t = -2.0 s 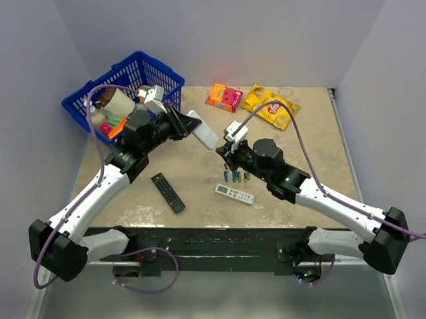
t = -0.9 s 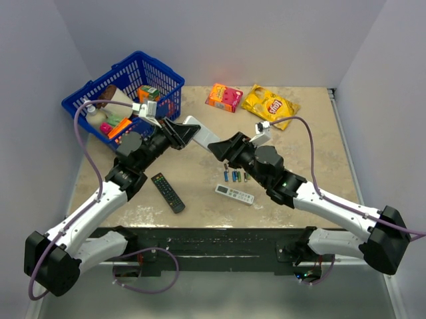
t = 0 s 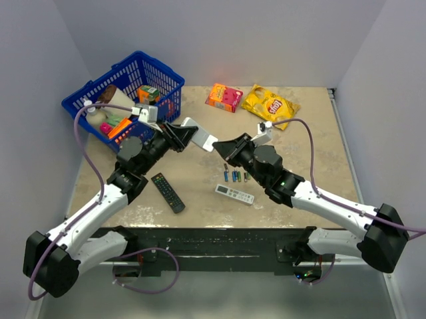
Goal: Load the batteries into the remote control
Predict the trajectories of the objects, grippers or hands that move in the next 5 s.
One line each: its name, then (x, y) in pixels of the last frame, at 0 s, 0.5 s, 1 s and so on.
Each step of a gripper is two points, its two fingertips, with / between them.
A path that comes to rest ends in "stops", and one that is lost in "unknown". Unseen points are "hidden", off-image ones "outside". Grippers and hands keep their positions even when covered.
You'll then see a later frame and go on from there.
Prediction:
white remote control with battery compartment: (198, 134) (195, 137) (187, 145) (185, 151) (183, 158) (180, 161) (180, 162) (181, 163) stops
small white battery cover: (210, 144) (220, 153) (258, 181) (281, 190) (303, 199) (299, 194) (286, 183) (279, 177) (279, 177) (278, 177) (275, 175)
robot's left gripper: (194, 125)/(197, 126) (187, 127)/(190, 127) (181, 138)/(184, 137) (183, 145)/(186, 144) (180, 150)/(183, 150) (175, 153)/(178, 153) (175, 154)/(179, 154) (177, 154)/(180, 154) (177, 155)/(180, 156) stops
robot's right gripper: (214, 144)/(215, 145) (222, 151)/(223, 151) (255, 150)/(255, 150) (271, 167)/(290, 175) (291, 182)/(307, 192) (285, 187)/(301, 197) (267, 169)/(280, 179) (261, 149)/(276, 151) (273, 171)/(282, 172) (278, 175)/(284, 180) (279, 177)/(281, 178)

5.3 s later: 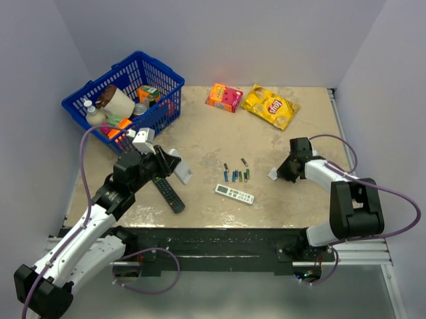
small white battery cover: (274, 174) (272, 173) (273, 174) (275, 176) (276, 180) (276, 180) (276, 180) (276, 180) (277, 176) (261, 171) (251, 174)
robot's right gripper: (279, 175)/(279, 175) (276, 171)/(281, 174) (272, 172)/(274, 174) (275, 178)/(276, 179) (277, 180)/(277, 180) (286, 171)/(287, 171) (284, 175)/(285, 176) (282, 178)/(283, 178) (280, 176)/(280, 176) (265, 169)/(265, 169) (253, 173)/(253, 173)

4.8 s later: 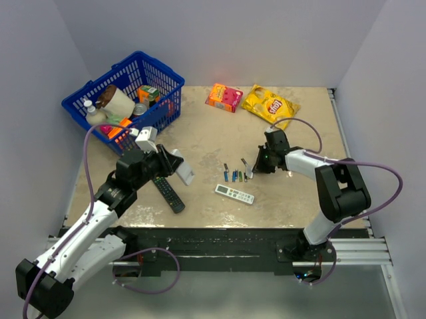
small white battery cover: (249, 171) (254, 177) (255, 179) hidden hidden hidden hidden (258, 175) (259, 175) (261, 176) (264, 175)
robot's right gripper: (254, 172)/(254, 172) (255, 176)/(258, 176) (254, 174)/(263, 174) (251, 184)/(261, 182) (251, 185)/(260, 183) (244, 184)/(252, 181) (248, 181)/(255, 179) (249, 180)/(255, 178) (249, 179)/(254, 177) (249, 180)/(253, 178) (254, 178)/(259, 177)

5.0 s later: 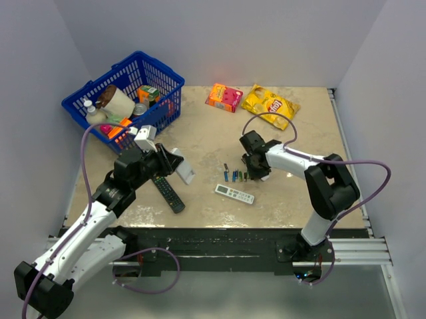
white remote control with battery compartment: (183, 166) (183, 166) (183, 166) (183, 166) (188, 167) (198, 165) (209, 161) (218, 158) (218, 158) (217, 158) (215, 163)
green battery: (248, 174) (248, 174) (248, 174) (249, 173) (251, 173) hidden hidden (222, 168) (221, 175) (221, 177) (217, 177)
robot's left gripper: (179, 157)/(182, 157) (179, 157)/(182, 157) (179, 157)/(182, 157) (179, 157)/(182, 157) (182, 159)/(185, 159) (197, 155)/(200, 155) (214, 149)/(216, 149) (219, 148)/(220, 149) (220, 148)/(221, 149) (219, 149)/(220, 149) (217, 153)/(219, 153)
robot's right gripper: (254, 178)/(259, 177) (249, 172)/(253, 171) (246, 169)/(251, 169) (248, 173)/(251, 173) (249, 173)/(250, 173) (247, 156)/(247, 156) (227, 153)/(227, 152) (222, 170)/(222, 169) (221, 177)/(221, 177) stops

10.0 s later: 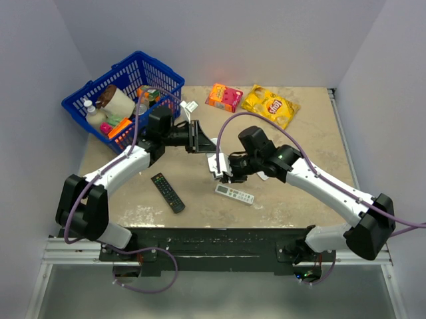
green battery: hidden hidden hidden hidden (220, 175) (221, 175) (222, 174) (222, 172) (222, 167) (221, 165) (221, 164)
robot's left gripper: (218, 150)/(219, 149) (218, 150)/(219, 149) (217, 150)/(218, 149) (218, 149)/(219, 148) (218, 152)/(219, 151) (219, 156)/(220, 155) (217, 155)/(218, 154) (213, 149)/(214, 147) (208, 146)/(209, 144) stops
robot's right gripper: (220, 180)/(219, 173) (221, 180)/(219, 172) (221, 180)/(219, 171) (222, 180)/(220, 170) (222, 178)/(220, 168) (222, 171)/(221, 160) (221, 155)/(236, 132) (221, 162)/(240, 150) (220, 167)/(237, 156) (218, 167)/(233, 156) (216, 168)/(230, 157)

